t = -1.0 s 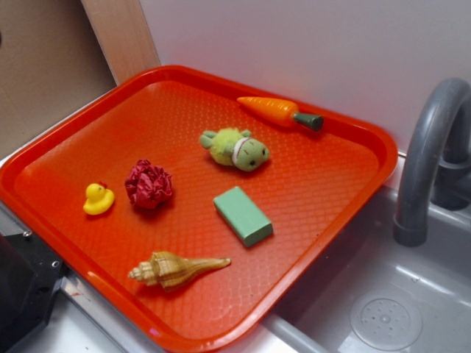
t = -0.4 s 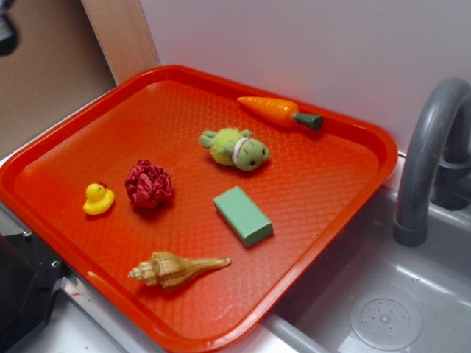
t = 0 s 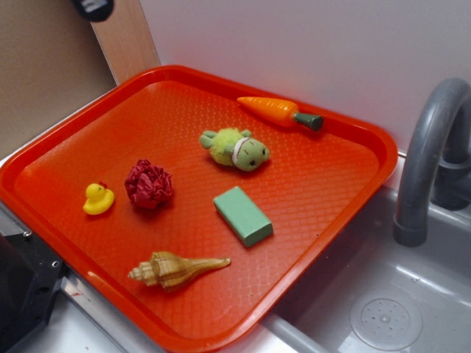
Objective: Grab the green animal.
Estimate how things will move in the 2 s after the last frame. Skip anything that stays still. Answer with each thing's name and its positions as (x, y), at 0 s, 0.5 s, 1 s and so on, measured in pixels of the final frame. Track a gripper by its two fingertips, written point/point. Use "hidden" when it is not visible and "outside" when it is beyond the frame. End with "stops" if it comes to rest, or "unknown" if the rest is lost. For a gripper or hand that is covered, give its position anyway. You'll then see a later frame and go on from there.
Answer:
green plush animal: (235, 149) (235, 149) (235, 149) (221, 122) (206, 95)
robot gripper: (99, 17)/(121, 0) (153, 67)/(177, 13) (209, 140)/(241, 88) (207, 129)/(231, 87) (205, 118)/(221, 86)

